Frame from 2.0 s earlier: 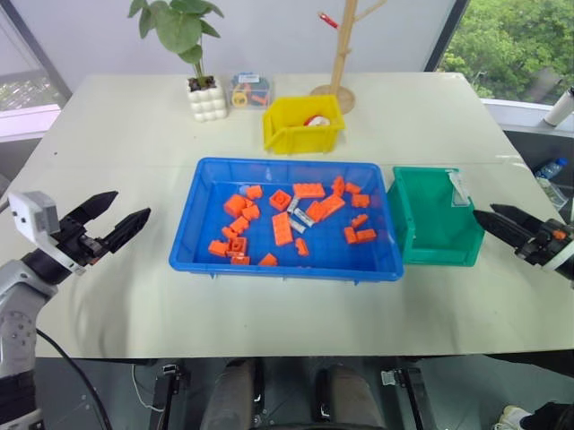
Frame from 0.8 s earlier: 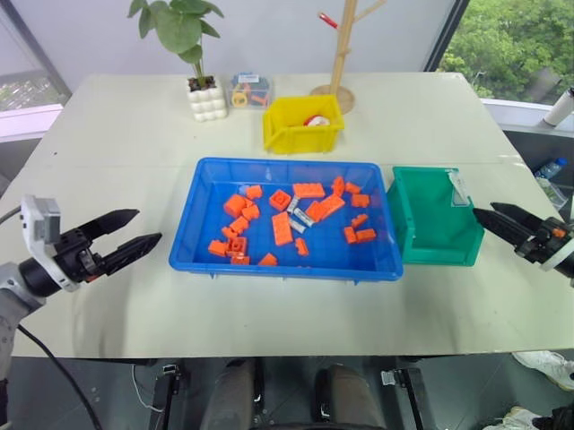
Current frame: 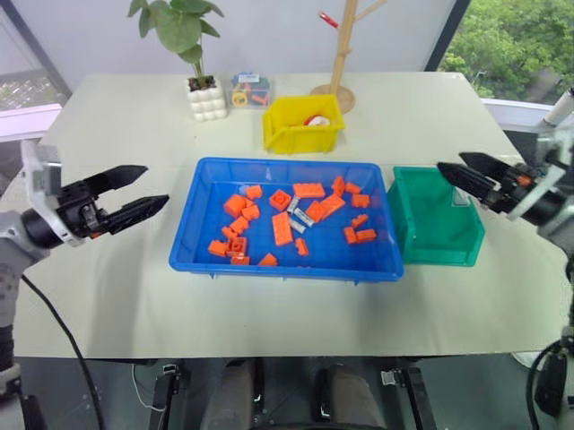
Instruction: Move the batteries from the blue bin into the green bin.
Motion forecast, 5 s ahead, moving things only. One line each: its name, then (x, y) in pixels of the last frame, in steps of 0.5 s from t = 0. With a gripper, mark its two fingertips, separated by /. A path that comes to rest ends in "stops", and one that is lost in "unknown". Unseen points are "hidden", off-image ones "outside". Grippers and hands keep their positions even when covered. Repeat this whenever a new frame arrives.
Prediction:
long orange brick: (282, 228) (282, 228) (282, 228) (282, 228) (273, 240) (273, 240) (273, 240) (275, 238) stops
left gripper: (148, 168)/(170, 196) (195, 195)/(208, 225) (204, 193)/(219, 225) (202, 195)/(221, 225) (197, 195)/(217, 223) (196, 195)/(216, 223) (195, 195)/(216, 223) (192, 198)/(215, 225) stops
right gripper: (458, 154)/(437, 164) (346, 163)/(326, 184) (291, 209)/(270, 226) (289, 217)/(268, 235) (283, 222)/(274, 228) (292, 206)/(280, 224) (299, 201)/(285, 226) (301, 201)/(287, 225) (293, 214)/(282, 222) (287, 214)/(272, 238) (288, 218)/(276, 238)

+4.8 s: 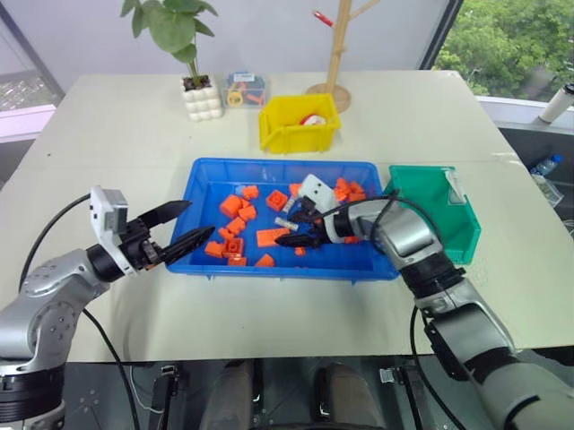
silver battery: (286, 223) (287, 222) (280, 229) (274, 234) (274, 234) (274, 234) (278, 229) (281, 224) (282, 218) (281, 217) (273, 223)
long orange brick: (274, 236) (279, 233) (283, 232) (286, 231) (286, 231) (286, 231) (290, 229) (293, 227) (296, 222) (298, 221) (325, 237)
small orange brick: (267, 261) (267, 261) (242, 242) (214, 225) stops
left gripper: (192, 202)/(215, 228) (192, 202)/(216, 228) (191, 203)/(215, 228) (183, 202)/(208, 228) (178, 202)/(203, 228) (175, 202)/(201, 226) (176, 202)/(202, 226) (177, 202)/(203, 227) (179, 205)/(204, 228) stops
right gripper: (289, 218)/(274, 240) (288, 218)/(278, 236) (289, 218)/(282, 229) (289, 212)/(282, 219) (279, 213)/(265, 239) (272, 233)/(260, 257) (274, 226)/(262, 249) (277, 219)/(263, 241) (281, 212)/(267, 233) (282, 209)/(268, 229) (277, 219)/(263, 238)

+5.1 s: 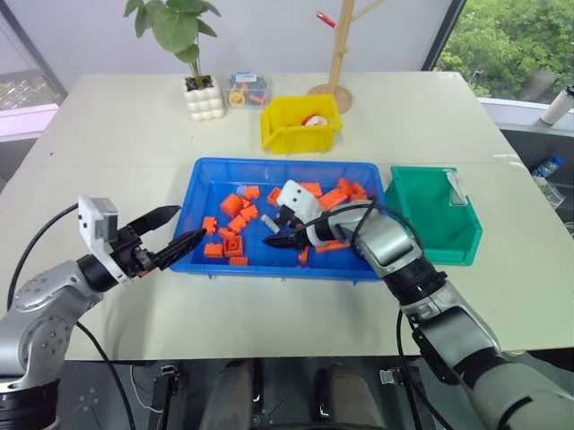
silver battery: (271, 224) (261, 229) (305, 153) (400, 169) (443, 190) (430, 222) hidden hidden hidden (439, 224) (439, 224)
left gripper: (181, 207)/(207, 230) (183, 209)/(210, 231) (205, 193)/(223, 227) (248, 180)/(255, 215) (265, 176)/(268, 212) (247, 176)/(251, 210) (225, 163)/(239, 195) (207, 154)/(231, 189) (201, 159)/(228, 191) (200, 160)/(228, 191) (199, 163)/(228, 193)
right gripper: (275, 221)/(262, 240) (271, 228)/(265, 235) (313, 155)/(307, 161) (409, 171)/(400, 178) (451, 193)/(440, 200) (465, 187)/(436, 206) (336, 159)/(304, 170) (302, 185)/(271, 199) (300, 194)/(277, 211) (294, 193)/(272, 211) (294, 190)/(278, 205)

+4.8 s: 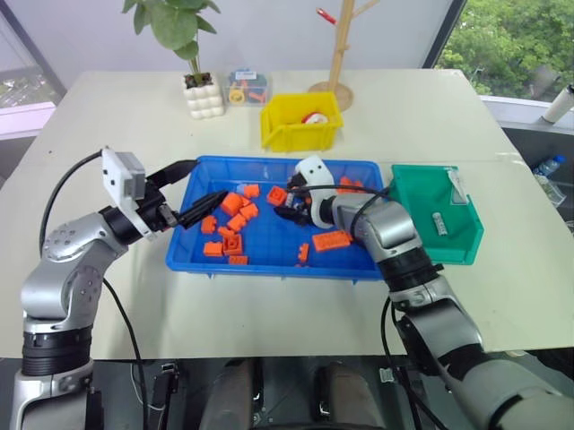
silver battery: (290, 200) (295, 188) (300, 176) (338, 150) (413, 143) (437, 195) (422, 228) hidden hidden hidden hidden
silver battery: (302, 211) (303, 210) (304, 210) (305, 210) (305, 210) (305, 210) (305, 210) (305, 210) (303, 211) (299, 213) (327, 214)
square orange brick: (277, 196) (271, 199) (265, 201) stops
small orange brick: (253, 192) (242, 189) (231, 186) (224, 184) stops
left gripper: (198, 161)/(228, 191) (200, 165)/(228, 196) (202, 170)/(228, 200) (224, 171)/(243, 204) (260, 168)/(268, 205) (266, 167)/(272, 203) (250, 166)/(261, 202) (227, 173)/(246, 209) (217, 178)/(240, 212) (213, 179)/(239, 212) (228, 177)/(250, 211)
right gripper: (291, 193)/(274, 210) (299, 186)/(285, 198) (306, 178)/(297, 186) (346, 157)/(338, 162) (421, 152)/(412, 157) (453, 184)/(434, 196) (401, 179)/(369, 200) (325, 186)/(300, 209) (307, 201)/(290, 219) (304, 210)/(295, 218) (335, 207)/(325, 214)

